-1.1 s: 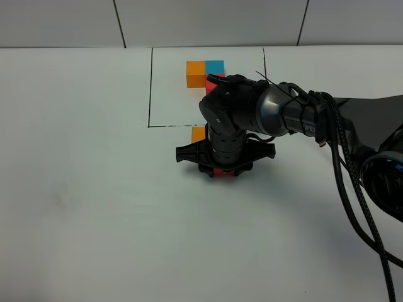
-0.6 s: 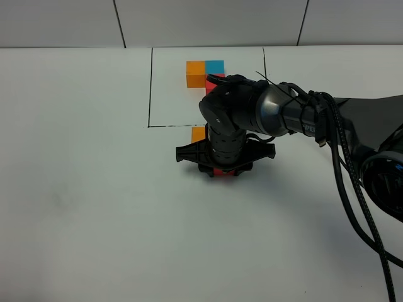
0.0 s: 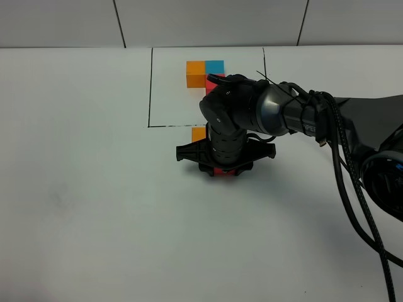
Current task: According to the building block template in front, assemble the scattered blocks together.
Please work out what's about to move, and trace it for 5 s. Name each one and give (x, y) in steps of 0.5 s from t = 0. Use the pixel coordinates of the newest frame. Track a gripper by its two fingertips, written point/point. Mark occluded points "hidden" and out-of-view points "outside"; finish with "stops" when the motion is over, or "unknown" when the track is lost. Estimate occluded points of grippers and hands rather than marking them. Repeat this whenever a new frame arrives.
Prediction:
black gripper: (212, 175)/(237, 174) (213, 173)/(238, 172) (206, 172)/(247, 171) (231, 164)/(280, 158) (256, 156)/(313, 145) outside outside outside outside outside outside

